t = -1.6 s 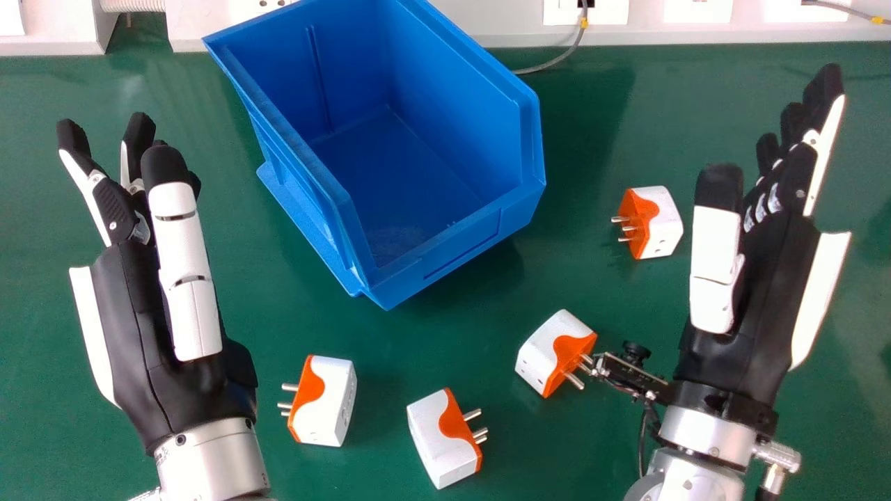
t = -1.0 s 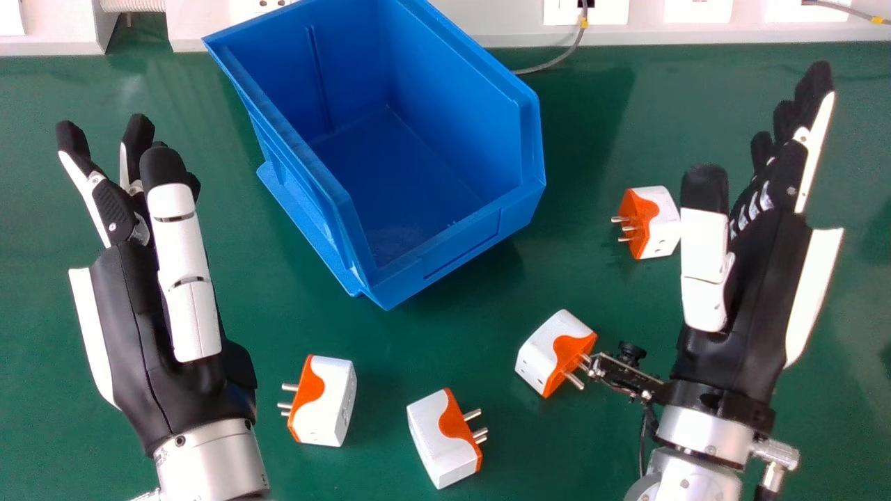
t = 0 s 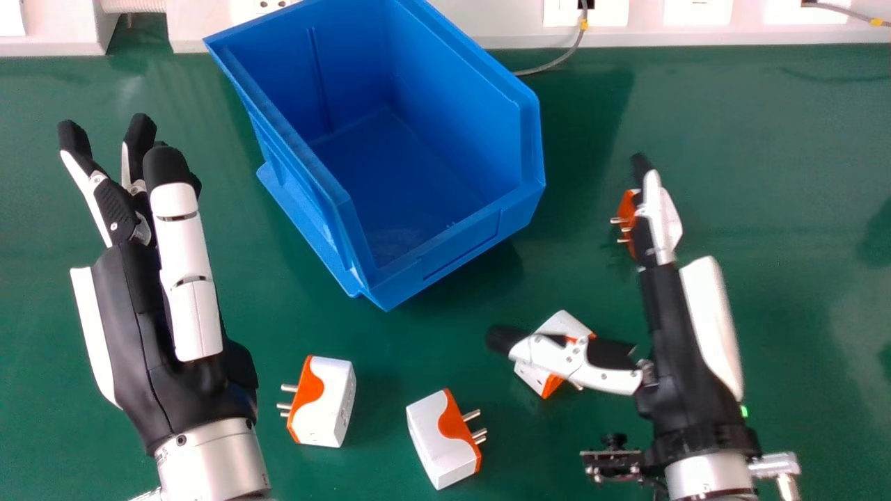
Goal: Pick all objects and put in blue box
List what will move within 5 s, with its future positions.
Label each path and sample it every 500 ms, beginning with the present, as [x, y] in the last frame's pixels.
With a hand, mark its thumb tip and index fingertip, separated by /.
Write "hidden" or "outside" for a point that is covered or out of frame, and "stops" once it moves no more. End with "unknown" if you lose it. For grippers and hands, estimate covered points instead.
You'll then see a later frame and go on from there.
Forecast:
white and orange plug adapter: [557, 354] [557, 354] [556, 353] [553, 350] [544, 349] [540, 350] [542, 326] [536, 206] [436, 100] [433, 156] [376, 173]
left robot hand: [163, 153]/[70, 128] [162, 148]/[67, 123] [161, 143]/[65, 118] [160, 143]/[65, 118] [160, 146]/[67, 121] [161, 146]/[68, 121] [165, 146]/[72, 121] [169, 142]/[78, 118] [153, 120]/[65, 96] stops
right robot hand: [493, 337]/[639, 159] [519, 374]/[634, 211] [536, 402]/[620, 256] [513, 393]/[576, 269] [497, 388]/[554, 271] [494, 385]/[547, 287] [496, 360]/[546, 276] [486, 251]/[537, 150] [390, 157]/[423, 39] [395, 205]/[418, 103] [368, 216]/[400, 8]

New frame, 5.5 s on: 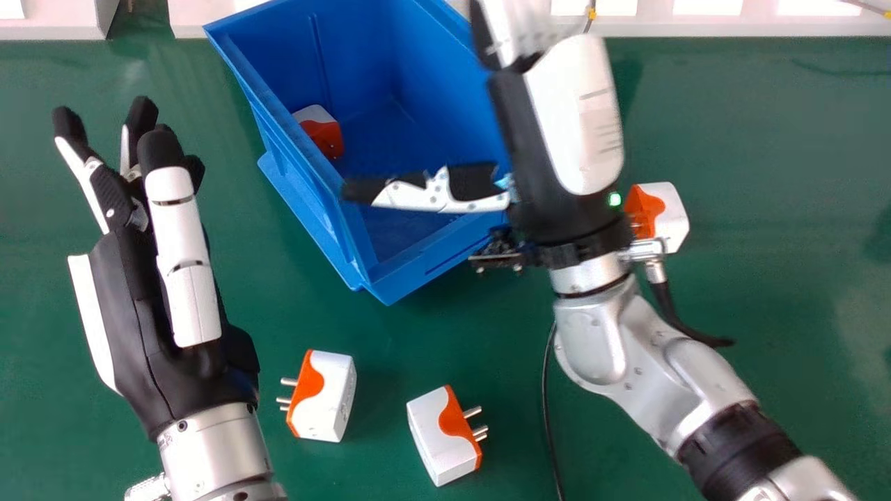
white and orange plug adapter: [649, 220] [649, 220] [649, 220] [649, 220] [648, 219] [643, 218] [630, 231] [616, 243] [606, 253] stops
right robot hand: [347, 189]/[477, 0] [572, 113]/[821, 0] [572, 192]/[768, 85] [560, 238]/[720, 132] [588, 245]/[744, 147] [590, 251]/[720, 162] [584, 240]/[681, 169] [577, 229]/[641, 176] [572, 215]/[612, 176] [571, 193]/[626, 142] [566, 192]/[638, 129]

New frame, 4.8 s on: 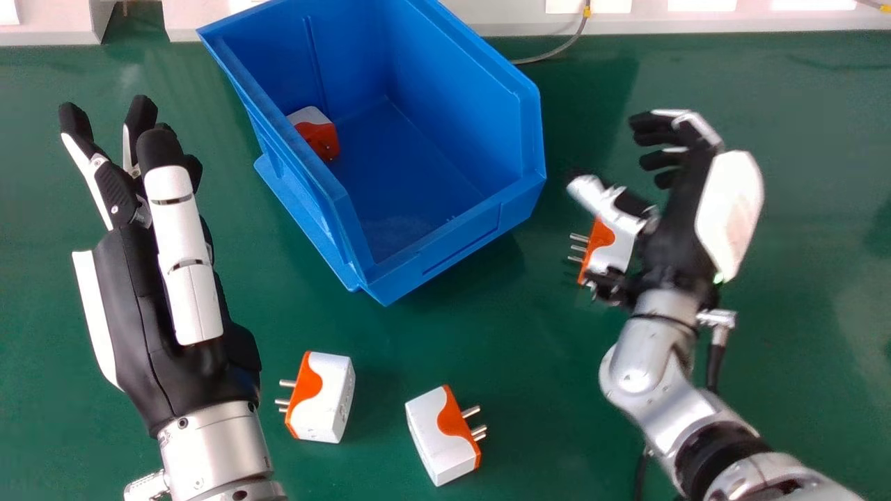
right robot hand: [571, 180]/[633, 122] [560, 210]/[644, 139] [548, 241]/[655, 156] [547, 237]/[657, 152] [560, 182]/[646, 118] [572, 127]/[636, 83] [555, 144]/[606, 90] [531, 181]/[571, 108] [511, 221]/[583, 100] [511, 247]/[598, 107] [534, 264]/[627, 137]

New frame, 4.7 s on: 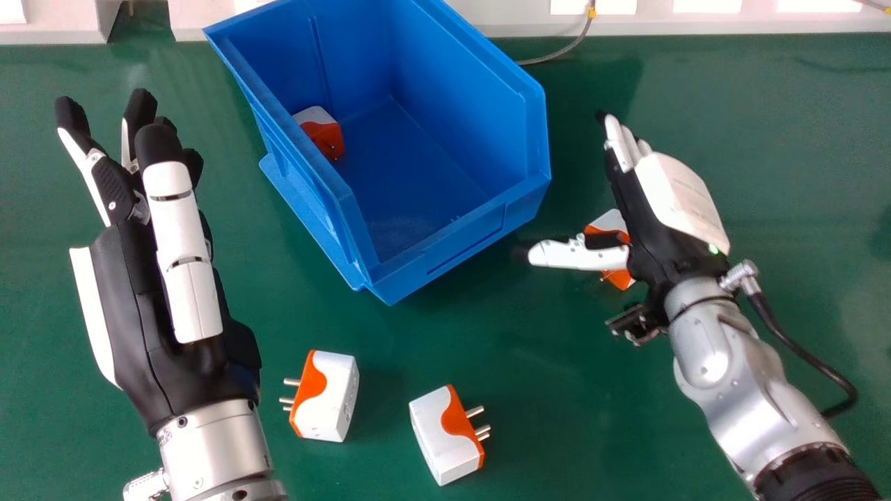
white and orange plug adapter: [614, 248] [614, 248] [614, 248] [616, 243] [622, 210] [633, 149] [557, 138] [460, 141] [363, 143] [382, 133] [381, 135]
right robot hand: [517, 253]/[601, 116] [545, 271]/[644, 152] [565, 280]/[661, 177] [576, 272]/[641, 193] [589, 239]/[635, 184] [595, 180]/[648, 119] [534, 168]/[578, 102] [456, 167]/[487, 97] [379, 167]/[397, 92] [382, 151]/[410, 63] [429, 230]/[487, 117]

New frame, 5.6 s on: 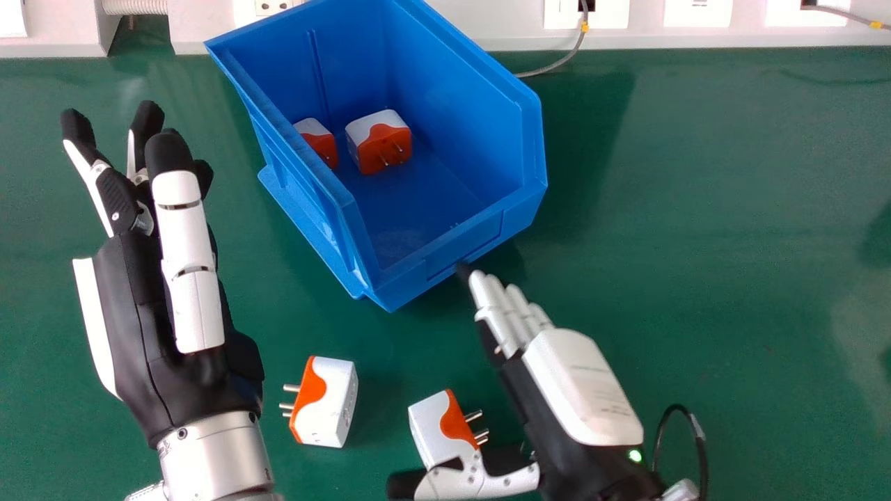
white and orange plug adapter: [445, 437] [445, 437] [446, 430] [443, 406] [438, 408] [500, 345] [561, 281] [574, 205] [464, 126] [439, 144] [428, 179]
left robot hand: [166, 138]/[72, 116] [170, 133]/[75, 111] [172, 129]/[77, 107] [170, 129]/[77, 107] [169, 130]/[76, 107] [166, 131]/[75, 109] [164, 132]/[74, 110] [159, 134]/[70, 111] [161, 131]/[70, 110] [161, 121]/[70, 99] [160, 111]/[68, 88]
right robot hand: [393, 486]/[462, 269] [406, 490]/[459, 283] [420, 485]/[451, 300] [429, 461]/[423, 333] [419, 464]/[419, 364] [468, 396]/[489, 297] [518, 328]/[559, 230] [522, 253]/[581, 150] [420, 184]/[457, 67] [407, 200]/[421, 90] [406, 226]/[435, 102]

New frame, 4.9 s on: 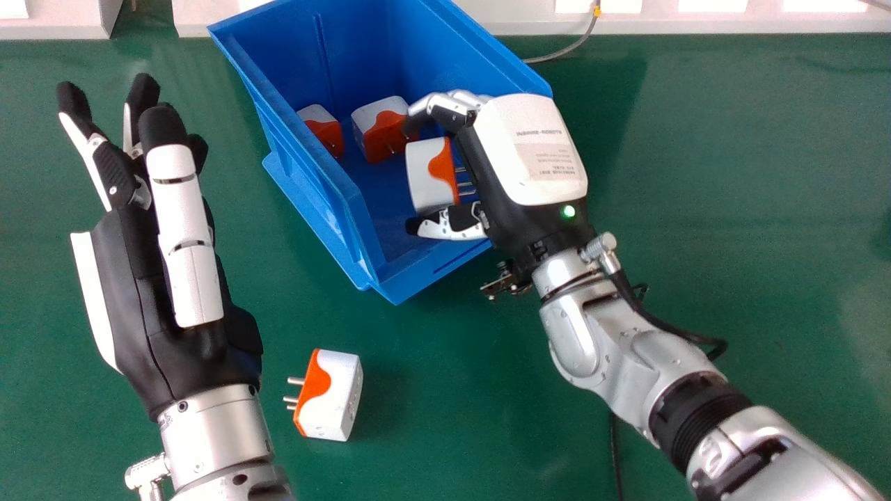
white and orange plug adapter: [309, 139] [309, 139] [309, 139] [309, 139] [309, 139] [297, 137] [283, 142] [289, 137] [299, 133] [310, 128] [306, 129]
white and orange plug adapter: [381, 131] [381, 131] [381, 131] [381, 131] [381, 131] [368, 126] [352, 131] [358, 128] [368, 125] [380, 120] [376, 120]
white and orange plug adapter: [433, 175] [406, 192] [406, 192] [407, 191] [408, 190] [397, 182] [382, 185] [388, 183] [397, 180] [408, 177] [404, 177]
white and orange plug adapter: [322, 399] [322, 399] [322, 399] [322, 399] [322, 399] [314, 402] [303, 404] [296, 413] [302, 420] [348, 391] [436, 338]
blue plastic bin: [386, 142] [386, 142] [386, 142] [388, 140] [389, 138] [376, 131] [360, 134] [367, 131] [377, 128] [390, 125] [384, 127]
left robot hand: [160, 111]/[68, 89] [157, 110]/[65, 85] [167, 116]/[71, 89] [165, 122]/[72, 97] [163, 128]/[74, 104] [160, 129]/[71, 107] [160, 129]/[70, 107] [159, 129]/[70, 107] [160, 129]/[71, 107] [164, 129]/[74, 106] [171, 127]/[79, 104]
right robot hand: [411, 227]/[408, 128] [388, 223]/[546, 0] [395, 429]/[427, 138] [374, 455]/[374, 209] [352, 480]/[321, 279] [327, 472]/[305, 292] [316, 463]/[290, 315] [318, 458]/[290, 356] [327, 467]/[303, 370] [368, 440]/[354, 342] [440, 397]/[454, 292]

